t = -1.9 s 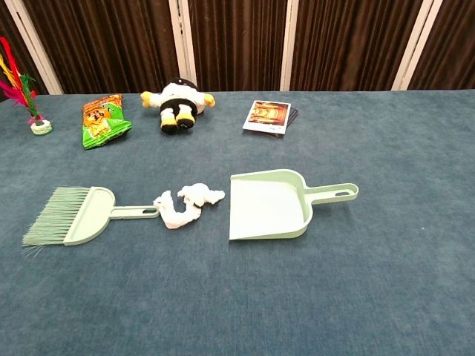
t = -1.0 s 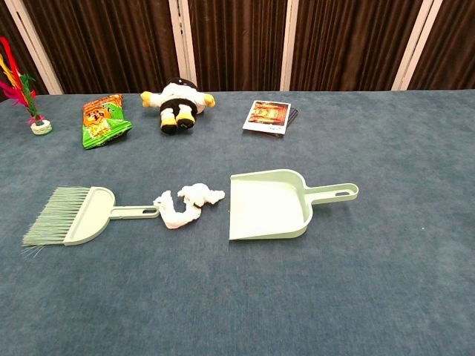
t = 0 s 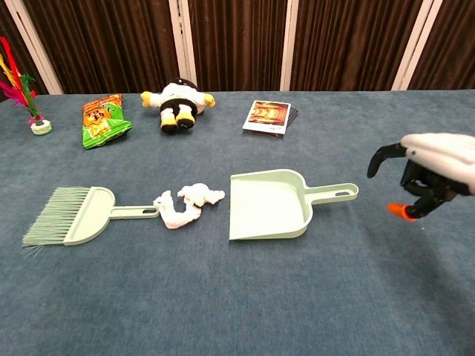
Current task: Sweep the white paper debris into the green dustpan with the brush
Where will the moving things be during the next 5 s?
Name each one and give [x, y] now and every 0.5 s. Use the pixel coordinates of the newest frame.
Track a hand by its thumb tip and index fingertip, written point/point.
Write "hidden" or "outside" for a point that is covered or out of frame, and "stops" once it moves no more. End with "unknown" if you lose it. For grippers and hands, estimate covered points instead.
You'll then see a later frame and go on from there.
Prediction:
green dustpan: [279, 203] [280, 204] [280, 204] [279, 206] [281, 205] [289, 208] [298, 211] [300, 211] [301, 213] [302, 215] [302, 217]
left robot hand: outside outside outside outside outside outside [30, 176]/[54, 116] [105, 196]/[114, 167] [129, 212]/[133, 195] [125, 220]/[130, 202] [127, 222]/[130, 205]
right robot hand: [388, 206]/[370, 176] [355, 210]/[342, 180] [344, 208]/[332, 179] [336, 212]/[331, 190] [332, 212]/[330, 193] [344, 213]/[339, 192] [351, 212]/[345, 192] [353, 212]/[347, 192] [354, 214]/[348, 194] [354, 217]/[348, 197] [353, 220]/[347, 200]

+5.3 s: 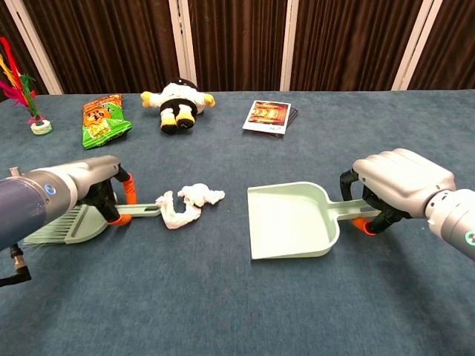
green hand brush: [85, 214] [123, 196] [165, 187] [215, 185] [276, 156] [316, 121] [257, 88] [193, 75] [136, 87] [85, 134] [88, 194]
green dustpan: [302, 219] [299, 222] [296, 212] [297, 203] [304, 198] [310, 197] [311, 206] [313, 210] stops
curved white paper twist: [177, 212] [180, 212] [182, 213] [204, 217] [255, 209] [301, 204] [311, 222] [313, 225] stops
crumpled white paper wad: [200, 194] [200, 194] [201, 194] [219, 199] [261, 188] [295, 177] [296, 184] [298, 189] stops
left robot hand: [130, 218]/[132, 205] [156, 181]/[156, 167] [193, 167]/[193, 153] [245, 164]/[244, 150] [304, 133]/[301, 118] [338, 94]/[333, 78] [269, 57]/[266, 41] [201, 43]/[202, 29] [141, 55]/[147, 41] [91, 112]/[101, 98] [104, 170]/[118, 131]
right robot hand: [353, 221]/[347, 200] [353, 220]/[346, 200] [348, 209]/[342, 189] [347, 201]/[343, 182] [355, 197]/[351, 177] [361, 195]/[357, 175] [362, 205]/[357, 185] [369, 207]/[353, 171] [386, 193]/[353, 135] [403, 173]/[371, 119] [412, 168]/[378, 112]

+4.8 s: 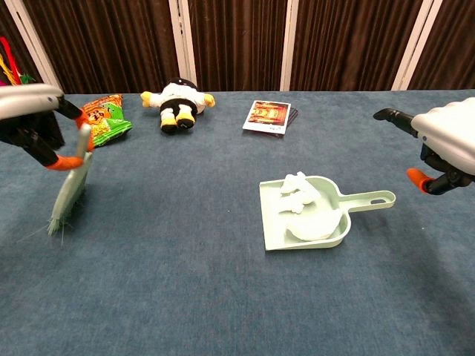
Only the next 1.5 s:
green hand brush: [72, 182] [113, 211] stops
left robot hand: [81, 162]/[91, 148] [139, 182]/[157, 105] [82, 140]/[102, 47] outside
right robot hand: [407, 171]/[374, 116] [419, 163]/[384, 108] [453, 158]/[423, 88] outside

